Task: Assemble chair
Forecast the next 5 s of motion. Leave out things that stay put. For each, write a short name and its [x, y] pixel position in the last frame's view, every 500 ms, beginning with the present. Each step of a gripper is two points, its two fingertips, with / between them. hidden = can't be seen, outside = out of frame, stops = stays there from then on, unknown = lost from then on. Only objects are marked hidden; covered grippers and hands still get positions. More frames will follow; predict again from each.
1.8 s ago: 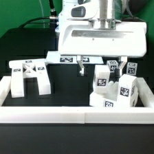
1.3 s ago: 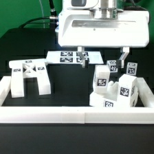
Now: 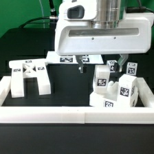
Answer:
white chair leg: [101, 79] [100, 80] [100, 80] [104, 80] [107, 80] [109, 81] stops
white chair seat: [114, 97] [114, 97] [115, 97] [119, 96] [122, 95] stops
white chair leg: [127, 90] [128, 90] [129, 89] [134, 87] [139, 85] [141, 84] [141, 84] [141, 84] [141, 84] [140, 84] [139, 85]
gripper: [87, 72]/[114, 71] [94, 71]/[107, 71] [94, 71]/[107, 72] [97, 70]/[108, 73] [103, 70]/[111, 74] [103, 68]/[114, 76] [97, 68]/[121, 76] [94, 70]/[122, 74] [94, 72]/[123, 72] [97, 73]/[120, 72] [102, 73]/[114, 73]

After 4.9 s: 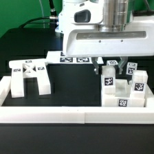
white chair leg: [109, 80] [109, 81] [111, 81] [112, 82] [113, 82] [113, 82] [113, 83] [113, 83] [112, 83] [110, 83] [110, 83]
gripper: [102, 73]/[114, 73] [102, 72]/[115, 74] [104, 71]/[114, 75] [106, 71]/[113, 76] [104, 69]/[115, 78] [100, 69]/[122, 77] [98, 71]/[125, 76] [98, 75]/[126, 75] [99, 76]/[119, 74] [103, 75]/[115, 75] [103, 74]/[116, 76]

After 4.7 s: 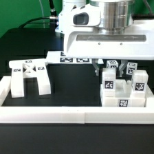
gripper: [103, 75]/[115, 75] [105, 74]/[116, 76] [107, 73]/[116, 78] [108, 73]/[118, 78] [101, 72]/[124, 79] [98, 75]/[126, 77] [96, 77]/[124, 75] [104, 77]/[116, 76] [105, 76]/[117, 77] [107, 75]/[117, 79] [105, 75]/[120, 80]

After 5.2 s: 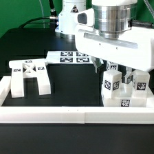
gripper: [102, 74]/[123, 81] [98, 77]/[125, 80] [97, 79]/[124, 78] [97, 80]/[123, 77] [104, 79]/[116, 78] [104, 79]/[117, 80] [107, 78]/[118, 81] [105, 77]/[121, 82] [98, 78]/[126, 82] [98, 80]/[125, 80] [97, 82]/[121, 78]

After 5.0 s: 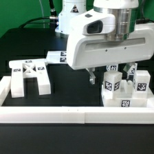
white chair leg: [112, 85] [111, 85] [108, 85] [106, 85] [103, 85] [104, 86] stops
white chair seat: [124, 96] [123, 96] [121, 96] [119, 97] [117, 97] [118, 98] stops
white chair leg: [141, 85] [139, 86] [137, 87] [135, 88] [133, 90] [134, 90] stops
gripper: [97, 82]/[121, 78] [103, 81]/[115, 79] [103, 80]/[115, 80] [100, 79]/[112, 81] [93, 78]/[118, 83] [94, 69]/[121, 73] [96, 65]/[122, 69] [98, 68]/[124, 72] [98, 78]/[123, 82] [96, 81]/[120, 85] [94, 84]/[117, 89]

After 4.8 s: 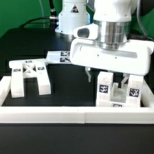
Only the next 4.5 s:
white chair leg: [105, 87] [105, 87] [106, 86] [99, 84] [98, 79] [95, 76] [91, 74] [87, 76] [84, 80] [82, 77]
white chair seat: [119, 98] [119, 98] [119, 98] [112, 96] [112, 92] [110, 86] [107, 81] [103, 77] [100, 75] [98, 72]
white chair leg: [135, 90] [135, 90] [136, 89] [127, 88] [127, 84] [125, 81] [121, 79] [116, 82] [112, 87] [109, 83]
gripper: [94, 83]/[118, 87] [94, 86]/[117, 91] [93, 87]/[116, 92] [100, 89]/[109, 91] [101, 87]/[110, 89] [102, 70]/[112, 71] [96, 68]/[105, 69] [92, 58]/[101, 60] [85, 56]/[94, 59] [86, 48]/[95, 51]

